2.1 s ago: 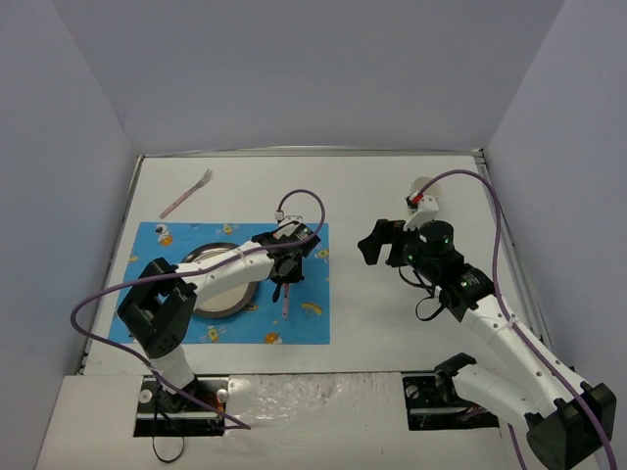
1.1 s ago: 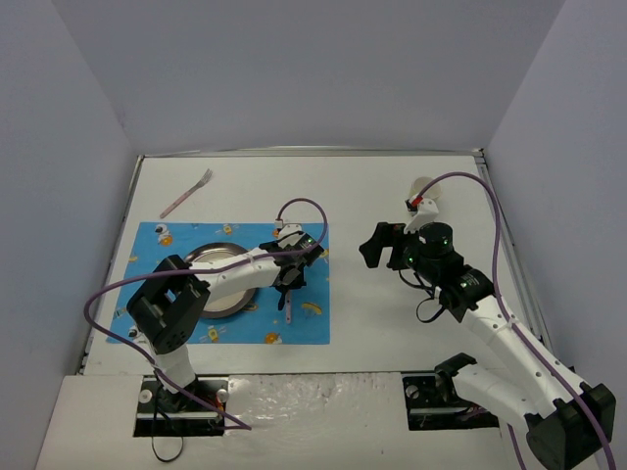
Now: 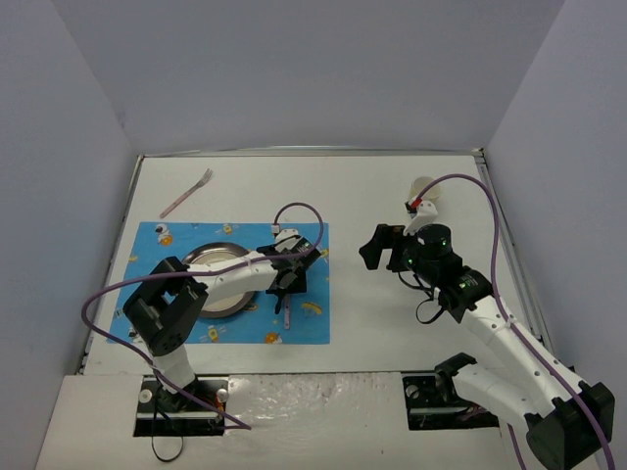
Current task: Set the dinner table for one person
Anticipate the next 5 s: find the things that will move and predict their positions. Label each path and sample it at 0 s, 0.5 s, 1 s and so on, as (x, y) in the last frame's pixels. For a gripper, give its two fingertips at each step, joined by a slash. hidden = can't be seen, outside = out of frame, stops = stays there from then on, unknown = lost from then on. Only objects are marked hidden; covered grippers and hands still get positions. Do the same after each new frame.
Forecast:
pink-handled fork: (187, 193) hidden (187, 193) (187, 193) (187, 193) (185, 197) (162, 179) (155, 215) (159, 262) (154, 271) (150, 270)
left gripper: (274, 284)/(301, 285) (194, 191)/(243, 190) (158, 153)/(202, 150) (169, 152)/(198, 152) (173, 163)/(195, 164) (181, 184)/(189, 186) (159, 167)/(167, 168) (152, 203)/(161, 204) (155, 251)/(164, 252) (150, 260)/(159, 262) (146, 261)/(154, 262)
right gripper: (370, 269)/(360, 250) (369, 271)/(357, 252) (366, 274)/(351, 256) (360, 278)/(345, 260) (358, 274)/(342, 258) (359, 273)/(343, 258) (363, 276)/(346, 257) (369, 288)/(351, 265) (372, 299)/(352, 273) stops

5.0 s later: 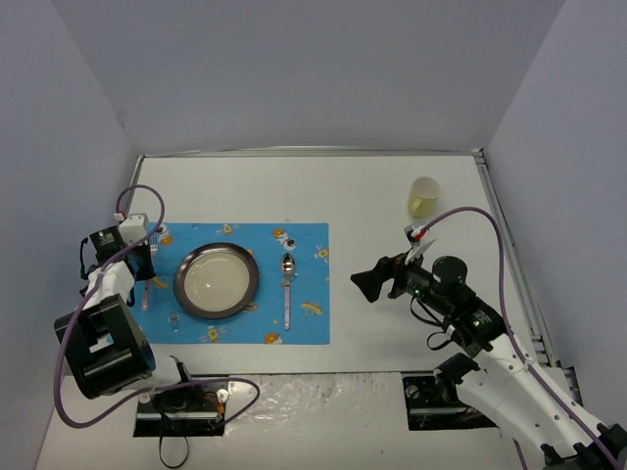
left gripper: (146, 260)/(154, 261) (142, 262)/(150, 263) (143, 265)/(151, 266) (137, 264)/(153, 266) (124, 252)/(155, 254) (92, 193)/(141, 190) (121, 219)/(185, 216) (128, 240)/(193, 236) stops
right gripper: (371, 302)/(351, 276) (371, 302)/(351, 276) (371, 302)/(351, 276) (371, 302)/(351, 276) (371, 299)/(351, 274) (368, 278)/(355, 257) (377, 236)/(378, 212) (409, 215)/(428, 215) (404, 211)/(421, 213) (401, 205)/(420, 210) (407, 206)/(420, 210)

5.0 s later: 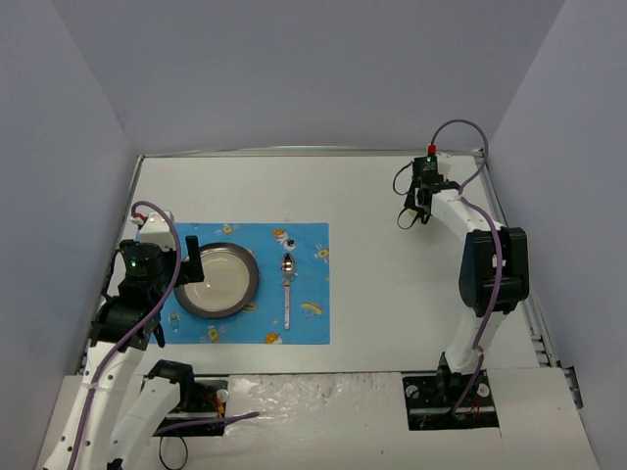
pale yellow mug: (423, 197) hidden (377, 199) (312, 199) (298, 211) (298, 219) (302, 225) stops
left gripper: (126, 240)/(192, 236) (128, 240)/(193, 235) (129, 241)/(194, 237) (128, 242)/(193, 238) (127, 241)/(192, 237) (127, 241)/(192, 237) (126, 241)/(191, 237) (118, 260)/(171, 254) (109, 280)/(149, 273) (101, 300)/(128, 291) (98, 317)/(125, 305)
right gripper: (408, 206)/(420, 210) (412, 210)/(420, 211) (379, 214)/(385, 211) (323, 213)/(327, 207) (312, 224)/(316, 218) (313, 231)/(316, 225) (316, 238)/(320, 232) (358, 250)/(363, 233) (404, 263)/(409, 235) (449, 275)/(455, 236) (450, 279)/(460, 242)

